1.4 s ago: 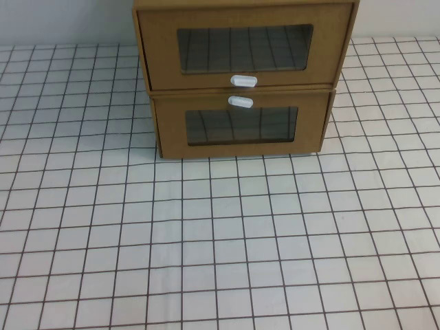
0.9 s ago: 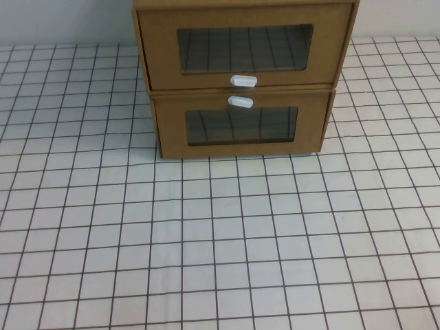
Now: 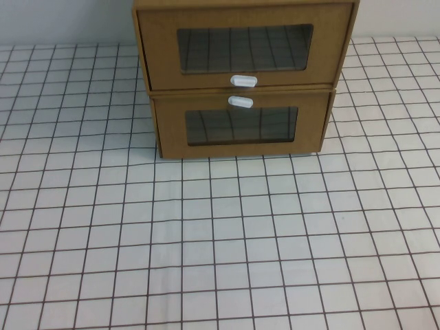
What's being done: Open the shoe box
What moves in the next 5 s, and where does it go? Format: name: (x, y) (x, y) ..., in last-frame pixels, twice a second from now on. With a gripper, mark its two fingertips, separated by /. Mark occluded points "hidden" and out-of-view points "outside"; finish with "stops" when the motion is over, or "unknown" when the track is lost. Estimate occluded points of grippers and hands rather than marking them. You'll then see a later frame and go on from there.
right gripper: outside outside outside outside outside outside outside outside outside (260, 165)/(285, 127) (249, 150)/(271, 113)

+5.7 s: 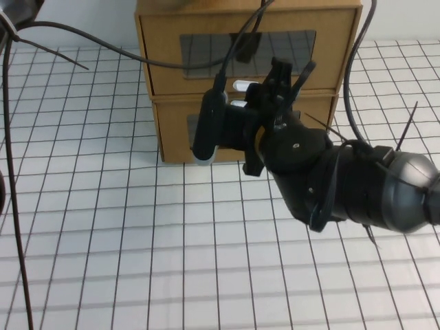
brown cardboard shoe box drawer: (247, 52) (249, 57) (249, 57) (250, 55) (250, 55) (250, 55) (256, 63) (265, 81) (271, 97) (275, 110) (269, 117)
right gripper: (245, 122)/(257, 88) (247, 117)/(258, 86) (241, 108)/(249, 82) (244, 95)/(250, 79) (246, 92)/(249, 80) (247, 92)/(249, 80) (254, 108)/(256, 97) (263, 145)/(265, 135) (271, 179)/(274, 169) (280, 203)/(283, 194) (290, 234)/(306, 197)

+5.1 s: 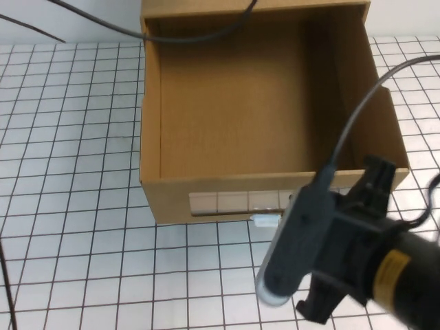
left gripper: outside outside outside outside (15, 266)/(24, 273) (30, 283)/(40, 289) (30, 283)/(40, 290) (30, 284)/(40, 290) (30, 284)/(40, 290) (28, 282)/(38, 288) (22, 278)/(33, 284)

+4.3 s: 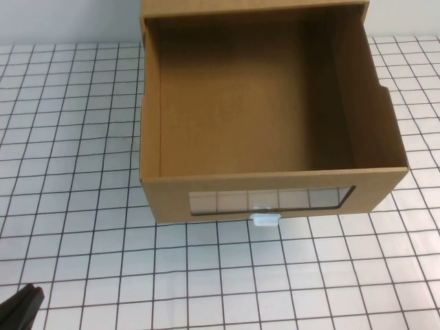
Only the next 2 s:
left gripper: (30, 284)/(41, 290) (24, 280)/(35, 285) (18, 275)/(29, 281) outside outside

